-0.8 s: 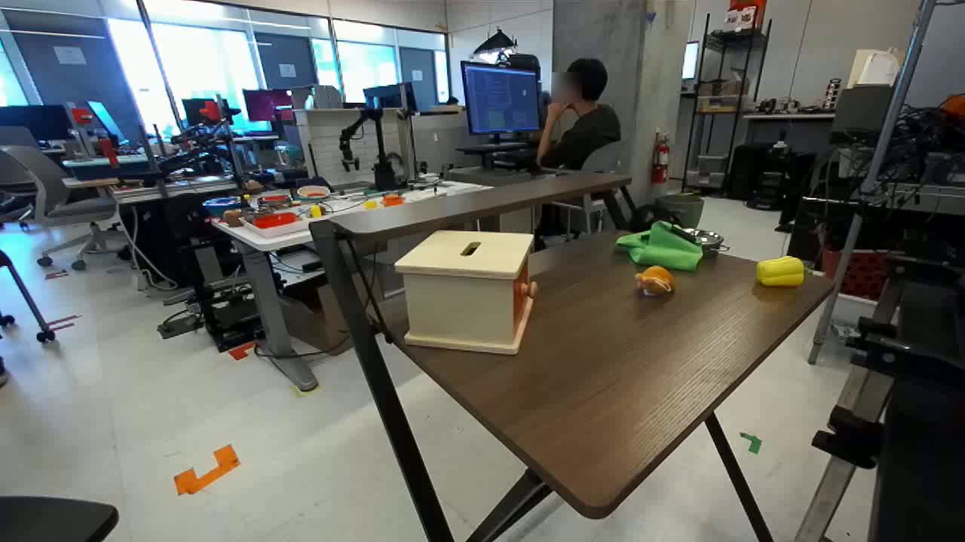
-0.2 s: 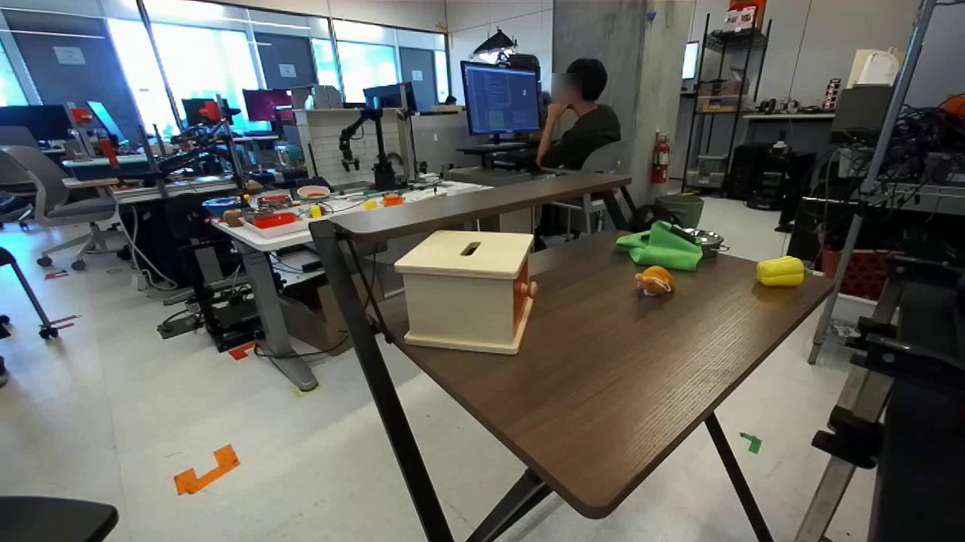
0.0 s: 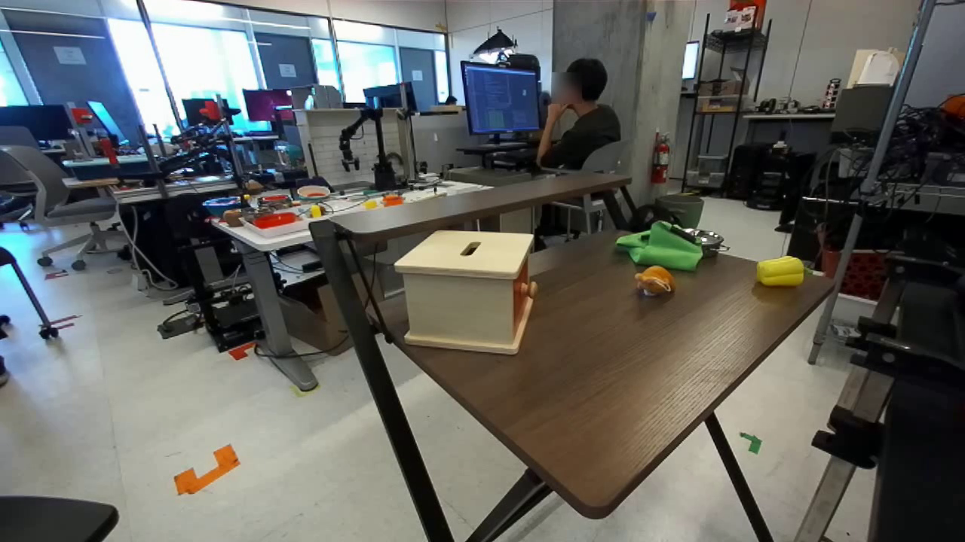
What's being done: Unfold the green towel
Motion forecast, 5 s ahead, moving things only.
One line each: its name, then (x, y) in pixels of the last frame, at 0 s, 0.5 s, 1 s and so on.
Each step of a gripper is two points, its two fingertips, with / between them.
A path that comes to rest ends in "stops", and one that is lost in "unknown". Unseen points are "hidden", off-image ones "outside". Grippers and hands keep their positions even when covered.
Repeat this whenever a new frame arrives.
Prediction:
black robot gripper: outside (840, 61)/(848, 58) (755, 142)/(764, 135) (728, 170)/(740, 163) (700, 199)/(715, 190) (677, 227)/(693, 217) (665, 236)/(682, 227) (673, 232)/(680, 230) (664, 237)/(670, 236) (654, 243)/(659, 242) (649, 252)/(654, 251)

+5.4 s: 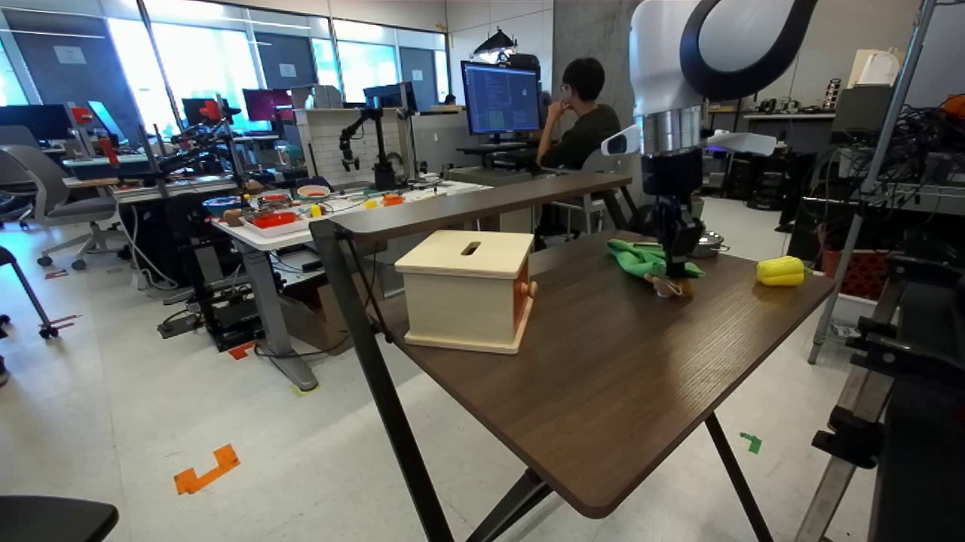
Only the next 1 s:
black robot gripper: (673, 275)/(677, 273) (677, 276)/(676, 262) (656, 230)/(666, 217)

